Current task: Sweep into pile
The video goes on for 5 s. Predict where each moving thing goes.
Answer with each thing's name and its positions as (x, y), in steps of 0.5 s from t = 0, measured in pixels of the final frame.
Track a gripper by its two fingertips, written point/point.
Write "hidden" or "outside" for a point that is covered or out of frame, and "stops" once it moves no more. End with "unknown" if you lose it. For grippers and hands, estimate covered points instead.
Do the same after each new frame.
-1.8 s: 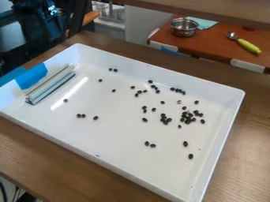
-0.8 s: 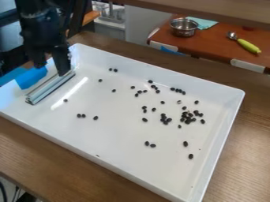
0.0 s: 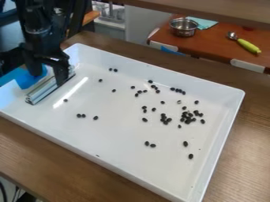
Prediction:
silver aluminium bar: (51, 84) (51, 84) (51, 86) (60, 95) (83, 106) (109, 118) (135, 130) (172, 149) (154, 120) (115, 75) (97, 65)
black beans: (159, 108) (159, 108) (159, 108) (161, 108) (164, 109) (167, 110) (172, 112) (181, 117) (186, 119) stops
black robot gripper: (36, 76)/(61, 86) (38, 81)/(56, 89) (39, 85)/(52, 93) (48, 94)/(62, 102) (73, 106)/(87, 113) (100, 117)/(115, 124) (126, 130)/(142, 138) (163, 149)/(181, 159) (142, 121)/(160, 128) (103, 77)/(118, 82) (86, 66)/(99, 71)

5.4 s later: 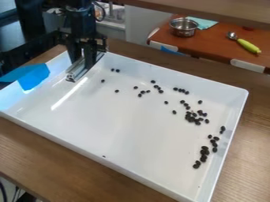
silver aluminium bar: (86, 64) (85, 67) (87, 74) (92, 79) (107, 84) (136, 94) (167, 104) (196, 115) (206, 122) (178, 121) (130, 108)
black beans: (187, 119) (187, 119) (187, 119) (187, 118) (188, 119) (191, 120) (197, 123) (211, 129) (215, 132) stops
black robot gripper: (76, 64)/(89, 69) (75, 66)/(88, 71) (77, 73)/(90, 78) (83, 78)/(96, 83) (99, 83)/(112, 89) (128, 93)/(142, 99) (158, 104)/(173, 111) (187, 115)/(203, 123) (197, 122)/(214, 131) (170, 120)/(185, 128) (121, 106)/(133, 115)

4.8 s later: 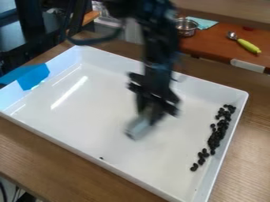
silver aluminium bar: (149, 117) (107, 101) (96, 111) (106, 123) (115, 135) (127, 145) (147, 151) (175, 171) (190, 160) (117, 102) (67, 88)
black beans: (216, 133) (216, 133) (216, 134) (215, 136) (215, 138) (214, 139) (215, 136) (214, 139) (214, 141) (212, 140) (211, 140)
white plastic tray: (125, 118) (125, 118) (125, 119) (124, 120) (124, 121) (123, 122) (125, 119) (124, 122) (123, 124) stops
black robot gripper: (142, 115)/(154, 123) (95, 99)/(108, 108) (84, 110)/(98, 119) (94, 122)/(108, 132) (103, 134)/(118, 144) (115, 145)/(131, 155) (136, 151)/(152, 160) (163, 170)/(183, 181) (171, 161)/(192, 171) (101, 103)/(119, 110) (54, 87)/(68, 95)

